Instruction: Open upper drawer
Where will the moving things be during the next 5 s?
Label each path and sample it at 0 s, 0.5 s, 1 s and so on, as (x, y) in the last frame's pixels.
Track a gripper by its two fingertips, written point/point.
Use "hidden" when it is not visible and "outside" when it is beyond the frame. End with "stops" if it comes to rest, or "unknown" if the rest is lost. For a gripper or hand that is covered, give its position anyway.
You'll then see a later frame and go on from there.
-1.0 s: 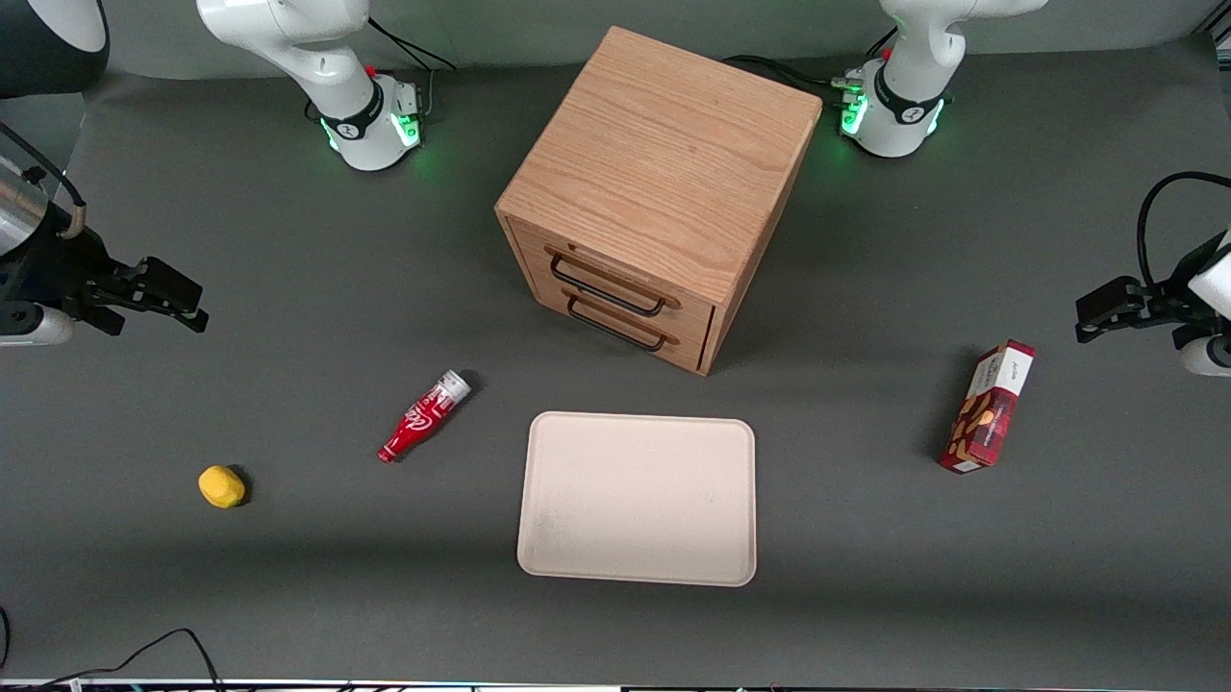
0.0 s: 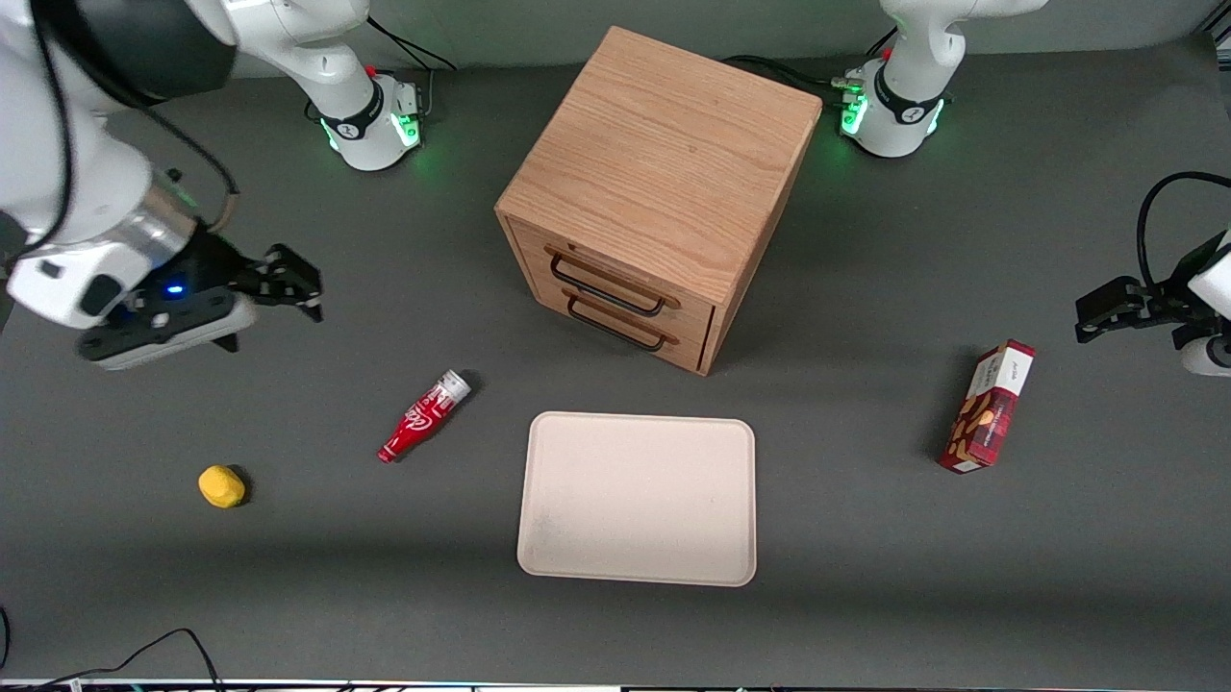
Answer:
wooden upper drawer with black handle: (652, 200) (652, 200) (652, 200) (652, 200) (652, 200) (652, 200) (652, 200) (652, 200) (652, 200) (638, 226) (621, 256)
gripper: (239, 345)/(316, 318) (381, 305)/(449, 263) (459, 318)/(514, 269) (508, 341)/(549, 286) (542, 353)/(579, 298) (572, 347)/(605, 292) (581, 343)/(613, 288) (592, 344)/(622, 290) (597, 351)/(626, 298) (581, 374)/(611, 321) (555, 415)/(589, 361)

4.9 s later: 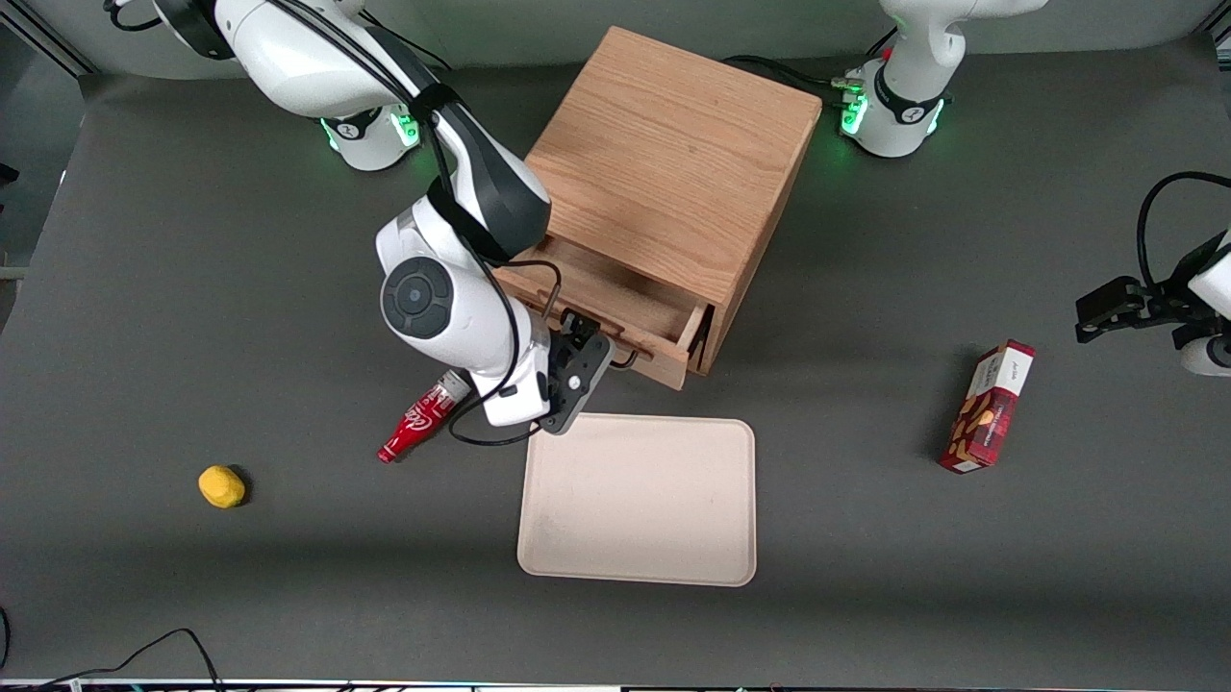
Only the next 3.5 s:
wooden upper drawer with black handle: (627, 246) (608, 281) (591, 313) (578, 337) (574, 344) (583, 334) (584, 331) (576, 344)
gripper: (563, 404)/(596, 350) (531, 439)/(568, 385) (497, 471)/(539, 419) (475, 494)/(520, 443) (473, 499)/(519, 448) (502, 484)/(551, 439) (470, 456)/(520, 418) (259, 418)/(324, 392)

